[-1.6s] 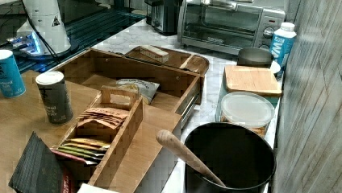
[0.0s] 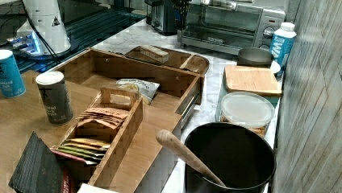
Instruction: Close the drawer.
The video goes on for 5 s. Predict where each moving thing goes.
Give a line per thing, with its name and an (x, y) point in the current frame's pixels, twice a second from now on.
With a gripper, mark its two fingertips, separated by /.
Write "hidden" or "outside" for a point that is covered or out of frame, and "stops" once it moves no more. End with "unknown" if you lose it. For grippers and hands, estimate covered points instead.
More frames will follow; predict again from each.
wooden drawer: (131, 87) (131, 87) (131, 87) (131, 87) (131, 88) (131, 88) (122, 100) (112, 113) (105, 122) hidden hidden
black robot gripper: (180, 29)/(183, 30) (176, 40)/(180, 41) (171, 50)/(175, 51) (164, 59)/(168, 61) (160, 65)/(163, 66) (159, 66)/(163, 67) (148, 74)/(152, 76) (135, 85)/(140, 86) (126, 92)/(131, 93) (123, 95)/(128, 96) (120, 98)/(125, 99)

